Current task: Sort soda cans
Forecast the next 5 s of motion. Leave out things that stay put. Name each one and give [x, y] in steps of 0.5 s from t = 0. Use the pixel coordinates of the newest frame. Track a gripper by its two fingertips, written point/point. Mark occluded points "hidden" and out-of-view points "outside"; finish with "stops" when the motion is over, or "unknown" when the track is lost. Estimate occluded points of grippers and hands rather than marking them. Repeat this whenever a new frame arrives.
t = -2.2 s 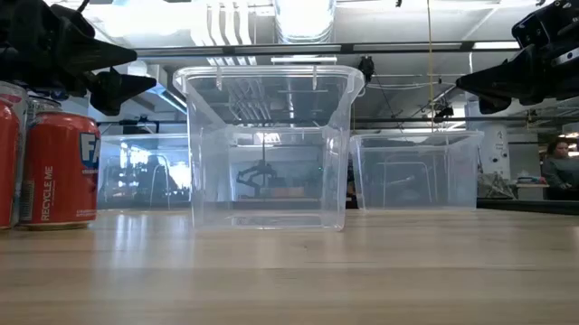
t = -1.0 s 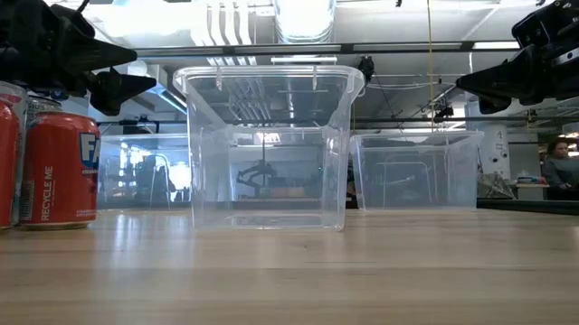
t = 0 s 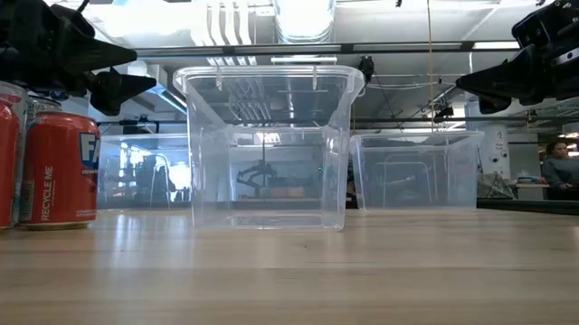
robot's left gripper: [155, 83]/[137, 60] [156, 71]/[141, 33] [142, 14]/outside [154, 14]/outside [155, 28]/[163, 6] [114, 48]/[133, 30] [75, 71]/[104, 60] [34, 95]/[75, 89] [8, 115]/[47, 117] [18, 133]/[51, 134] [16, 131]/[39, 132]

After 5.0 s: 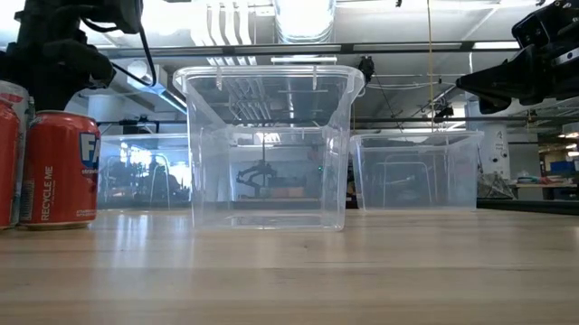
tall silver can: [36, 161] [86, 108] [136, 55] [149, 83] [163, 110] [174, 133] [175, 149] [163, 80] [140, 56] [106, 102] [88, 134]
robot's left gripper: [16, 131]/[39, 132] [51, 103]/[72, 101] [124, 32]/[144, 22] [135, 52]/[156, 48] [156, 98]/[176, 98] [163, 127]/[182, 128] [163, 126]/[182, 126] [145, 50]/[162, 44] [120, 35]/[132, 20] [92, 95]/[101, 89] [89, 110]/[91, 103]

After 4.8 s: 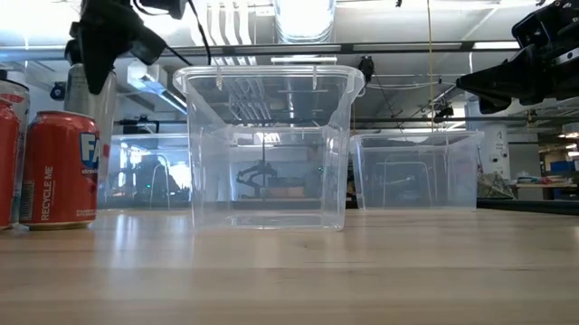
tall silver can: [89, 129] [87, 141] [83, 152] [76, 161] [76, 164] [78, 163] [78, 163] [78, 163] [78, 163] [71, 163] [63, 163]
clear plastic bin: [164, 172] [164, 172] [164, 172] [164, 172] [164, 172] [164, 172] [164, 172] [164, 172] [164, 172] [162, 157] [159, 139]
robot's left gripper: [86, 105]/[91, 97] [99, 116]/[102, 110] [72, 129]/[78, 123] [69, 133]/[75, 128] [81, 122]/[84, 114] [128, 76]/[133, 61] [168, 80]/[186, 75] [193, 128]/[209, 128] [203, 155]/[214, 156] [190, 134]/[191, 134] [173, 80]/[173, 80]
robot's right gripper: [460, 87]/[458, 88] [460, 87]/[458, 88] [460, 85]/[458, 86] [454, 64]/[452, 67] [433, 44]/[426, 65] [355, 28]/[355, 51] [311, 5]/[307, 28] [327, 5]/[319, 34] [339, 7]/[327, 35] [340, 11]/[328, 39] [332, 20]/[327, 43]

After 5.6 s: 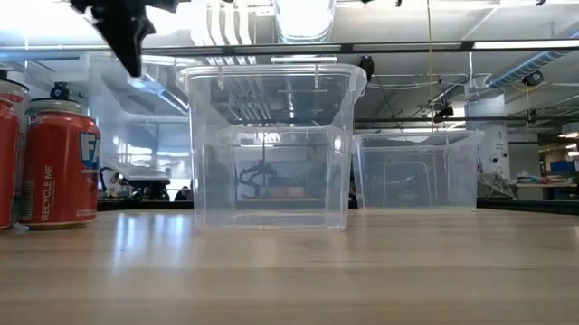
tall silver can: [53, 162] [58, 163] [62, 164] stops
clear plastic bin: [156, 117] [163, 131] [170, 145] [177, 159] [173, 163] stops
clear plastic bin: [271, 146] [272, 146] [273, 146] [274, 145] [274, 145] [274, 145] [279, 146] [289, 100] [303, 149] [298, 160] [295, 162]
robot's left gripper: [140, 83]/[139, 83] [154, 95]/[154, 95] [154, 115]/[153, 116] [149, 131]/[148, 131] [151, 132]/[143, 132] [156, 131]/[146, 131] [158, 122]/[149, 121] [178, 68]/[172, 64] [176, 54]/[172, 48] [192, 61]/[190, 57] [190, 62]/[188, 57]
robot's right gripper: outside outside/[281, 7] outside/[234, 5] outside/[232, 27] [232, 31]/[253, 61] [263, 69]/[273, 85] [288, 81]/[289, 83] [299, 43]/[299, 44] [306, 105]/[306, 104] [306, 120]/[306, 119] [307, 123]/[307, 120]

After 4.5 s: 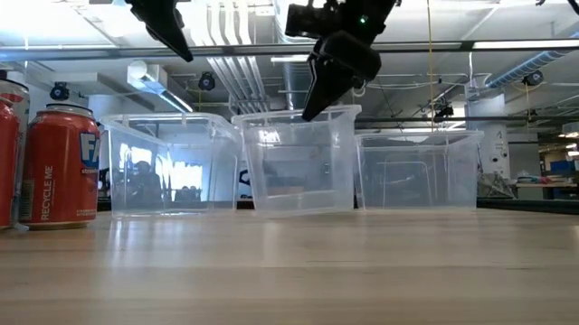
robot's left gripper: [192, 61]/[190, 57] [190, 62]/[188, 57] [189, 60]/[188, 53] [189, 57]/[188, 51] [187, 58]/[186, 51] [188, 58]/[186, 51] [188, 58]/[186, 51] [187, 58]/[186, 51] [190, 38]/[188, 28] [207, 31]/[205, 14] [224, 26]/[222, 9]
robot's right gripper: [306, 120]/[306, 119] [307, 123]/[307, 120] [312, 127]/[313, 126] [312, 126]/[313, 126] [321, 130]/[320, 129] [323, 131]/[322, 129] [320, 130]/[320, 129] [321, 126]/[320, 124] [324, 65]/[326, 65] [402, 101]/[401, 98] [408, 138]/[405, 137]

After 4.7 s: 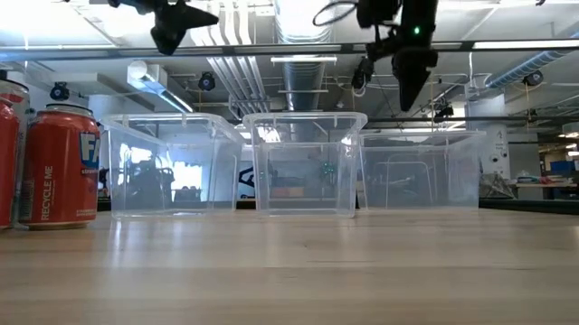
clear plastic bin: [419, 170] [419, 170] [458, 164] [468, 153] [443, 154] [441, 161] [440, 162] [440, 162] [433, 162] stops
robot's left gripper: [218, 19]/[216, 1] [228, 36]/[226, 19] [229, 40]/[226, 24] [216, 41]/[211, 25] [211, 46]/[205, 31] [211, 46]/[205, 30] [212, 45]/[207, 28] [214, 43]/[209, 26] [216, 47]/[213, 31] [217, 49]/[214, 35] [222, 38]/[216, 25]
robot's right gripper: [405, 113]/[404, 111] [412, 146]/[412, 144] [424, 140]/[426, 139] [405, 126]/[410, 127] [376, 133]/[381, 133] [371, 135]/[382, 136] [368, 133]/[382, 135] [367, 133]/[378, 135] [359, 106]/[369, 109] [401, 100]/[407, 99] [400, 57]/[400, 57]

